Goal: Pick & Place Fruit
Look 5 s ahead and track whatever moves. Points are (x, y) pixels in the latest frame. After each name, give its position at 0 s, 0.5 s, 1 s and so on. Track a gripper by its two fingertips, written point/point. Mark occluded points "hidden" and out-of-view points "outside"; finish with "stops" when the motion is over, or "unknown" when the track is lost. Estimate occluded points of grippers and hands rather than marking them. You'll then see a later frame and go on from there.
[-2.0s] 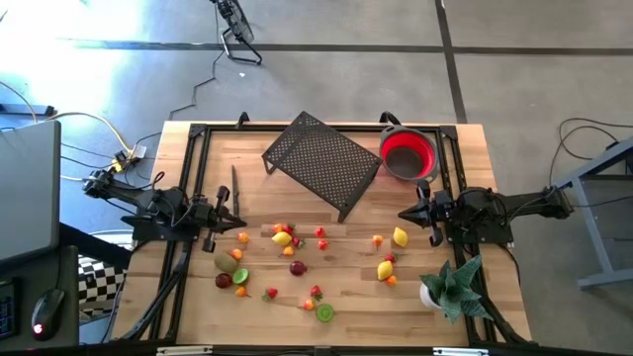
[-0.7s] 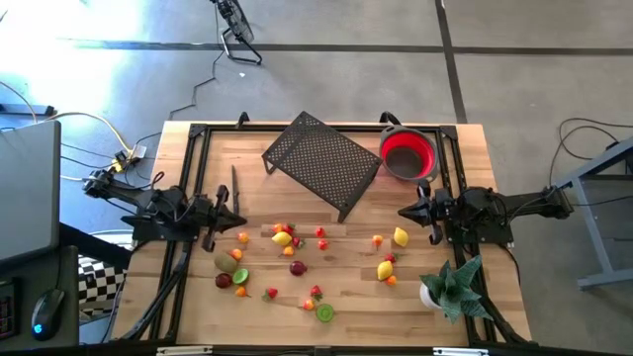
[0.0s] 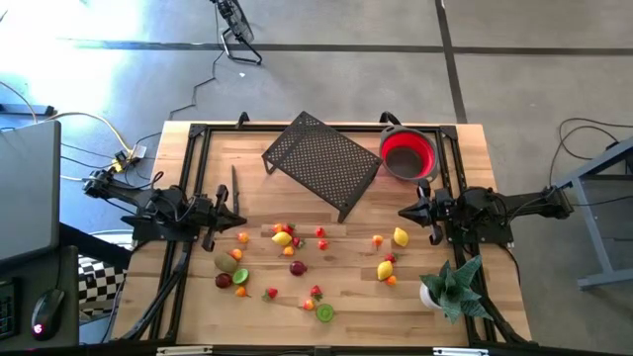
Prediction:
robot's left gripper: (247, 222)/(247, 222) (247, 222)/(247, 222) (247, 222)/(247, 222) (247, 220)/(247, 220) (247, 200)/(247, 200) (242, 190)/(242, 190) (232, 195)/(232, 195) (214, 197)/(214, 197) (217, 197)/(217, 198) (211, 195)/(224, 205) (211, 195)/(229, 207)
robot's right gripper: (399, 213)/(399, 213) (399, 213)/(399, 213) (403, 205)/(403, 205) (399, 201)/(399, 201) (393, 199)/(393, 199) stops

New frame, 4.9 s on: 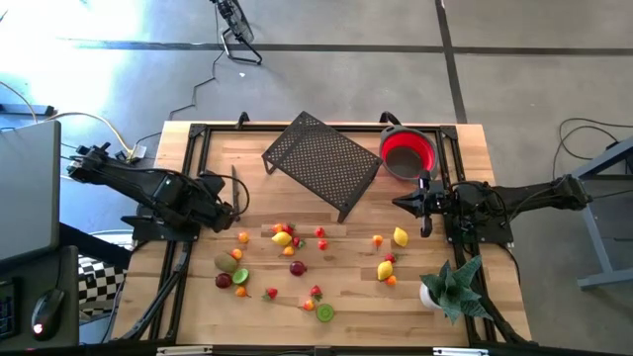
robot's left gripper: (211, 195)/(229, 207) (212, 196)/(230, 207) (211, 201)/(229, 208) (217, 189)/(235, 194) (225, 189)/(243, 196) (225, 203)/(242, 210) (229, 205)/(245, 211) (227, 203)/(244, 209) stops

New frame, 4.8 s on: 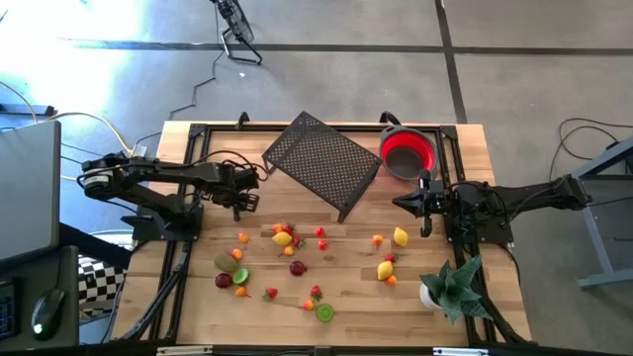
black-handled knife: (235, 193) (235, 193) (235, 193) (238, 194) (239, 190) (239, 179) (239, 167) (246, 142) (253, 139) (274, 126) (293, 120)
robot's left gripper: (230, 204)/(241, 207) (230, 205)/(241, 208) (231, 205)/(241, 208) (234, 206)/(239, 208) (234, 205)/(238, 206) (230, 198)/(234, 199) (234, 178)/(238, 179) (240, 159)/(244, 161) (246, 160)/(249, 162) (264, 144)/(267, 148) (281, 130)/(283, 133)

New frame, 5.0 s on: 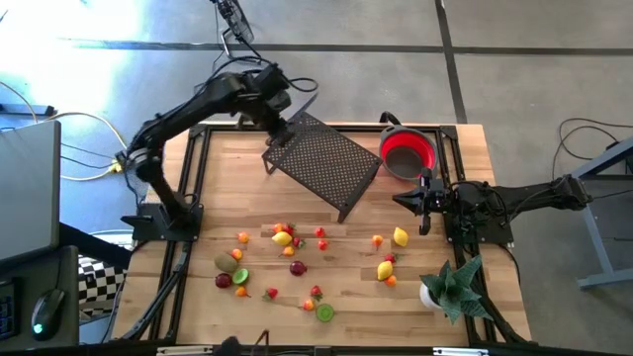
black-handled knife: (293, 120) (297, 125) (301, 133) (302, 139) stops
robot's left gripper: (281, 130)/(283, 133) (289, 136)/(292, 138) (291, 142)/(294, 145) (289, 144)/(292, 147) (291, 146)/(294, 149) (291, 145)/(295, 149) (295, 141)/(296, 142) (301, 134)/(301, 135) (311, 127)/(311, 127) (307, 146)/(308, 148) (277, 176)/(277, 177)

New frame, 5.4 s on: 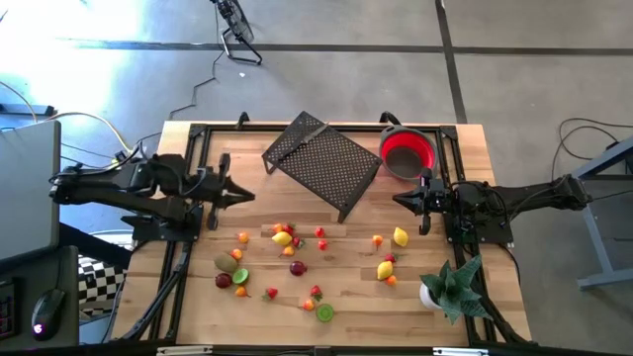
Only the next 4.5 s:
robot's left gripper: (256, 197)/(255, 199) (256, 211)/(255, 212) stops
robot's right gripper: (392, 197)/(392, 197) (393, 197)/(393, 197) (392, 192)/(392, 192) (385, 189)/(385, 189) (389, 185)/(389, 185) (398, 184)/(398, 184) (397, 183)/(404, 173) (395, 181)/(404, 166) stops

